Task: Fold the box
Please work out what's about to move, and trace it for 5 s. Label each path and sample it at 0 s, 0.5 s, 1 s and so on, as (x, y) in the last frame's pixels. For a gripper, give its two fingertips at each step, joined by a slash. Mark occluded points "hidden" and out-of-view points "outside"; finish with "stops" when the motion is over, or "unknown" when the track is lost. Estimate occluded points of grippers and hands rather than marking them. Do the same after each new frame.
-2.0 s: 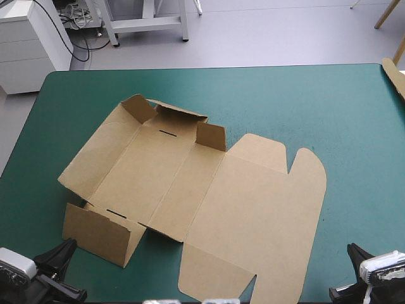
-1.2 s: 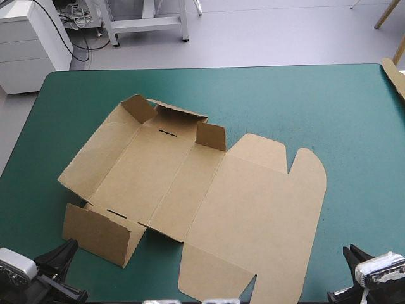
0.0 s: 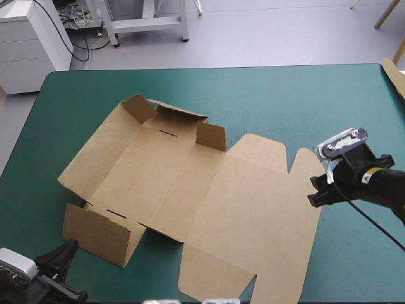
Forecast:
brown cardboard box: (199, 198) (199, 198) (199, 198) (199, 198) (199, 198) (199, 198) (199, 198) (199, 197) (198, 195) (198, 193) (182, 208)
right gripper: (313, 180)/(333, 168) (286, 160)/(303, 150) (259, 140)/(273, 132) (232, 120)/(244, 114) (218, 124)/(229, 117) (208, 129)/(219, 122) (203, 133)/(213, 127) (203, 135)/(210, 129) (204, 135)/(209, 131) (206, 135)/(209, 132) (189, 145)/(191, 142)

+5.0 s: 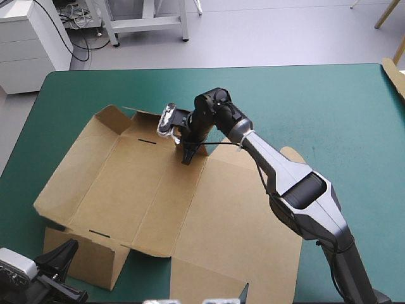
brown cardboard box: (181, 209) (196, 211) (202, 211) (207, 210) stops
right gripper: (189, 145)/(190, 142) (199, 147)/(200, 144) (201, 149)/(201, 146) (202, 151)/(202, 148) (202, 150)/(202, 147) (198, 146)/(199, 141) (198, 121)/(200, 117) (231, 104)/(234, 100) (285, 147)/(289, 144) (310, 203)/(314, 200) (318, 227)/(322, 224)

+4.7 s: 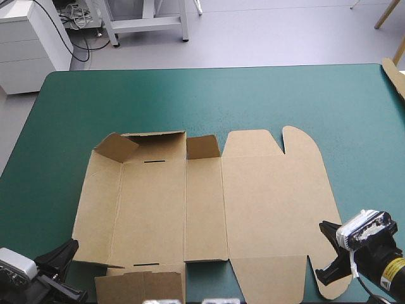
left gripper: (72, 239)/(77, 242) (65, 240)/(80, 245) (58, 241)/(84, 248) (57, 230)/(86, 236) (71, 192)/(98, 199) (81, 178)/(105, 187) (69, 174)/(90, 180) (64, 179)/(81, 185) (69, 198)/(85, 202) (78, 219)/(93, 221) (89, 232)/(102, 231)
right gripper: (320, 224)/(323, 221) (317, 228)/(321, 225) (315, 233)/(318, 230) stops

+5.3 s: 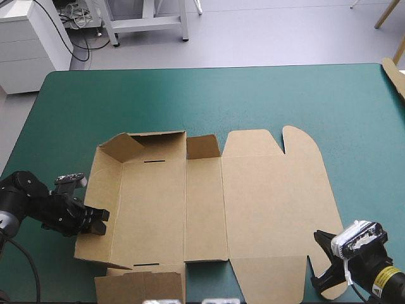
brown cardboard box: (209, 209) (199, 212) (203, 206) (213, 201) (211, 202) (210, 204) stops
left gripper: (94, 232)/(104, 232) (87, 222)/(91, 222) (102, 164)/(105, 166) (147, 135)/(149, 138) (165, 136)/(167, 138) (168, 140)/(171, 141) (169, 141)/(172, 143) stops
right gripper: (315, 234)/(318, 231) (315, 234)/(318, 231) (314, 234)/(317, 231) (313, 234)/(316, 231) (313, 234)/(316, 231) (313, 234)/(316, 231) (313, 235)/(316, 232) (313, 235)/(316, 232) (307, 239)/(321, 230) (303, 241)/(326, 226) (304, 241)/(325, 226)

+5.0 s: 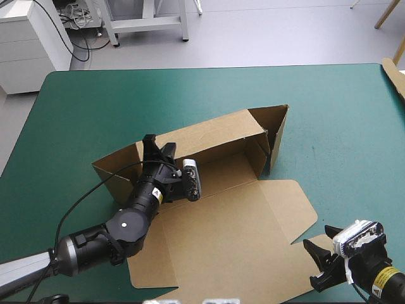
brown cardboard box: (209, 206) (210, 208) (210, 211) (210, 211) (209, 210) (208, 210) (208, 210) (208, 210) (208, 210) (206, 214) (204, 217)
left gripper: (171, 143)/(174, 144) (173, 147)/(175, 149) (174, 152)/(176, 154) (173, 152)/(176, 154) (172, 151)/(174, 153) stops
right gripper: (304, 241)/(325, 226) (307, 237)/(330, 225) (311, 233)/(334, 223) (304, 199)/(321, 186) (295, 156)/(302, 139) (285, 114)/(283, 93) (277, 105)/(272, 85) (268, 107)/(263, 90) (270, 120)/(265, 102) (277, 132)/(272, 113) (284, 140)/(277, 121)

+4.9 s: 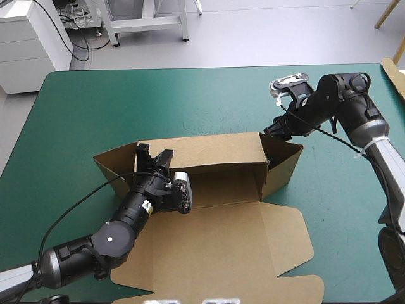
brown cardboard box: (204, 217) (203, 218) (202, 219) (202, 220) (202, 220) (202, 220) (201, 220) (199, 221) stops
right gripper: (283, 139)/(277, 120) (291, 149)/(283, 128) (298, 158)/(290, 137) (309, 139)/(299, 116) (294, 122)/(287, 100) (283, 131)/(277, 111) (287, 158)/(281, 137) (290, 185)/(282, 163) (279, 203)/(267, 182) (273, 209)/(261, 189) (268, 211)/(257, 191)

